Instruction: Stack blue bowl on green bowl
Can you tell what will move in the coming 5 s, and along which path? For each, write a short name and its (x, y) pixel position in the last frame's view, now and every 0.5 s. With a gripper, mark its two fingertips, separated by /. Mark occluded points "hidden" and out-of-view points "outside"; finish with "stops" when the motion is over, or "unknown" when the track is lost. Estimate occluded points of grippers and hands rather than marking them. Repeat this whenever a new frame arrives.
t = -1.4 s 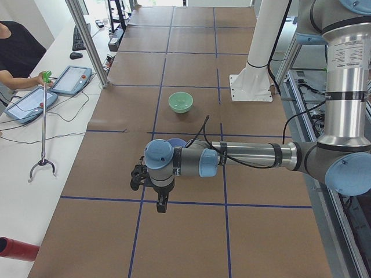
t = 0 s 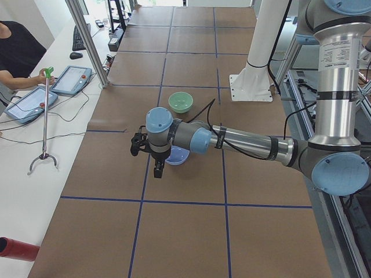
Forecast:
blue bowl: (176, 151) (175, 151) (175, 152) (175, 146) (175, 138) (175, 125) (175, 105) (174, 85) (178, 83) (179, 89) (180, 93)
robot gripper: (158, 177)/(160, 170) (165, 175)/(167, 168) (172, 173)/(173, 165) (174, 165)/(175, 159) (174, 155)/(175, 150) (174, 140)/(175, 136) (175, 118)/(175, 115) (176, 96)/(176, 93) (180, 94)/(180, 91) (182, 99)/(181, 97) (182, 103)/(182, 101)

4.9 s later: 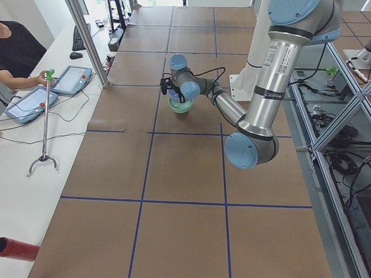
blue bowl: (180, 93) (180, 95) (180, 98) stops
robot gripper: (183, 103)/(182, 100) (182, 105)/(182, 102) (181, 108)/(181, 105) (179, 111)/(179, 107) (166, 118)/(168, 113) (154, 124)/(156, 119) (151, 163)/(154, 158) (151, 203)/(155, 196) (159, 210)/(161, 202) (166, 217)/(168, 209) (168, 218)/(169, 211)

